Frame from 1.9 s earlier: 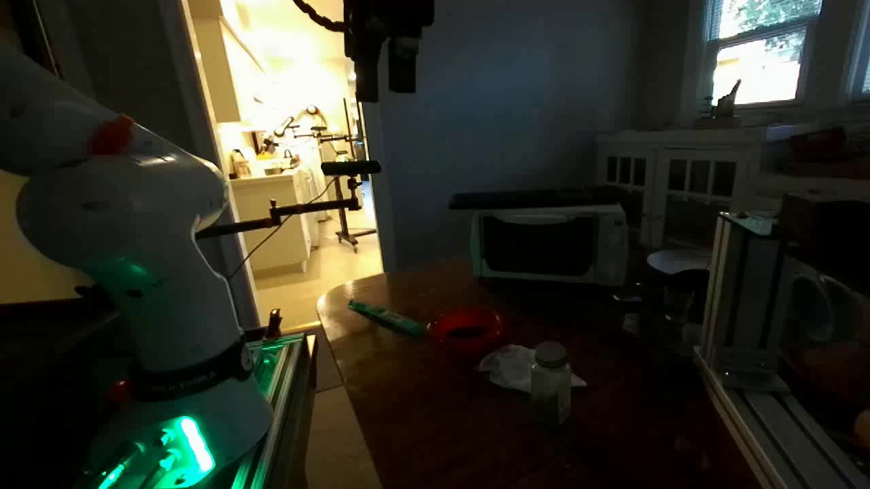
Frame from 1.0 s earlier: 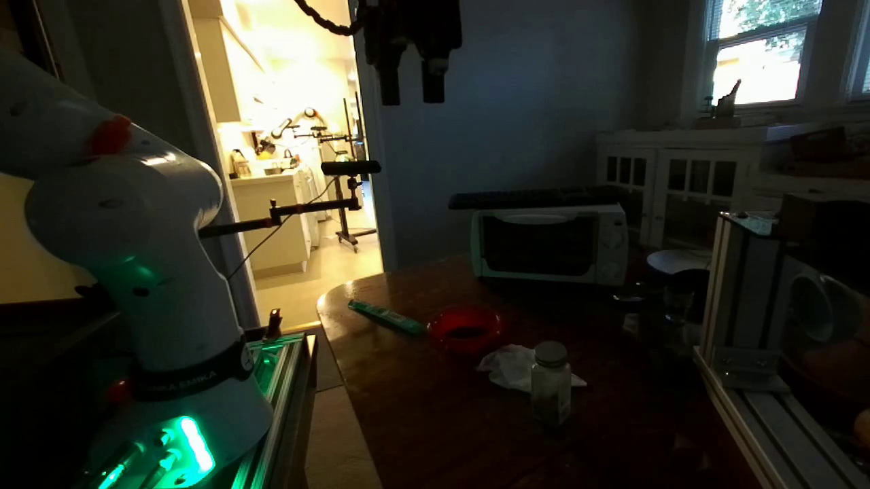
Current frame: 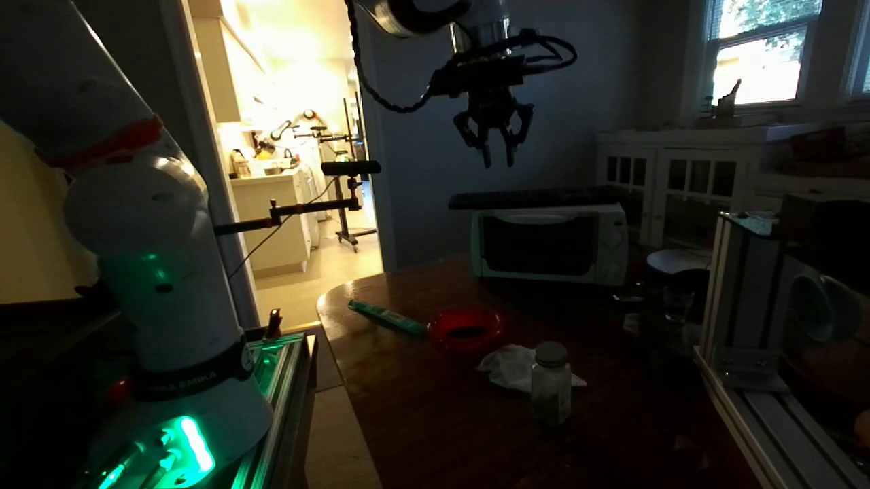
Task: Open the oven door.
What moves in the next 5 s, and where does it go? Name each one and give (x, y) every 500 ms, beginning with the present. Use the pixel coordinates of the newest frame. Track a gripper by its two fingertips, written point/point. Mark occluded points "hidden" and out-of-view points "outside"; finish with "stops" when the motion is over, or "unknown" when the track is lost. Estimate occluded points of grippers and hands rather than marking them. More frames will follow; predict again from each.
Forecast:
gripper: (512, 165)/(490, 167) (520, 175)/(520, 175) (528, 182)/(528, 182) (527, 184)/(527, 184) (531, 202)/(531, 202) (541, 204)/(541, 204) (546, 212)/(545, 212) (548, 212)/(547, 212) (553, 216)/(553, 216) (554, 223)/(554, 223) (552, 245)/(551, 245)

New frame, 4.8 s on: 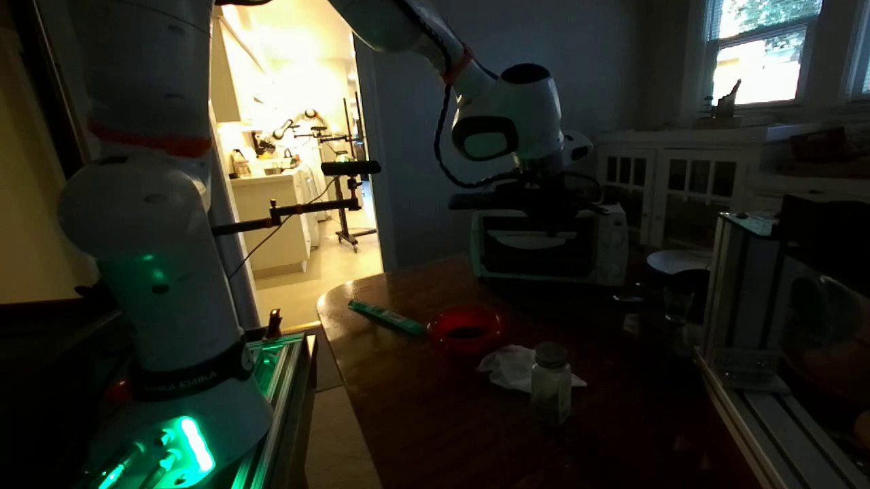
toaster oven door with white handle: (536, 255) (536, 257) (536, 257) (536, 252) (537, 249) (537, 249) (537, 249) (536, 250) (535, 256) (533, 267) (532, 287)
gripper: (553, 234)/(552, 234) (546, 261)/(546, 261) (543, 270)/(542, 270) (550, 216)/(550, 216) (549, 196)/(548, 196) (542, 210)/(542, 210) (540, 215)/(540, 215) (541, 223)/(541, 223) (545, 237)/(545, 237) (540, 254)/(539, 254) (533, 271)/(532, 271)

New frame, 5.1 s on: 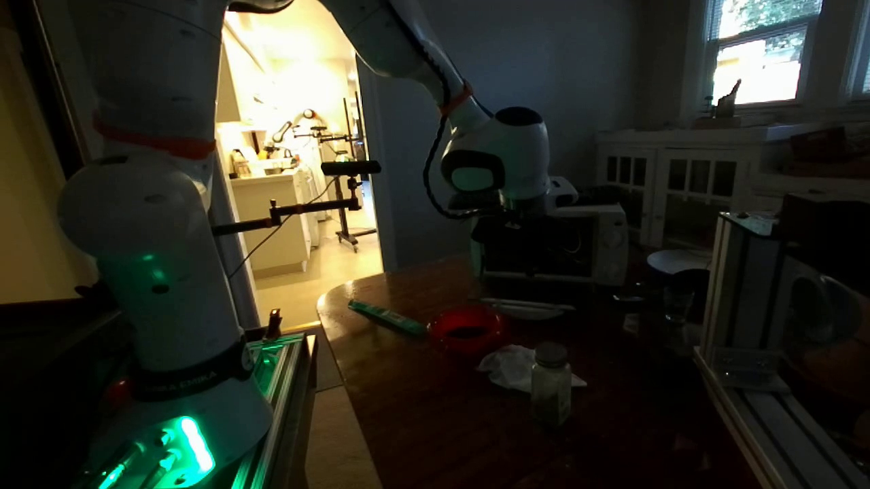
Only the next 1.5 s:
gripper: (531, 275)/(530, 275) (529, 276)/(529, 276) (546, 257)/(526, 254) (555, 211)/(513, 206)

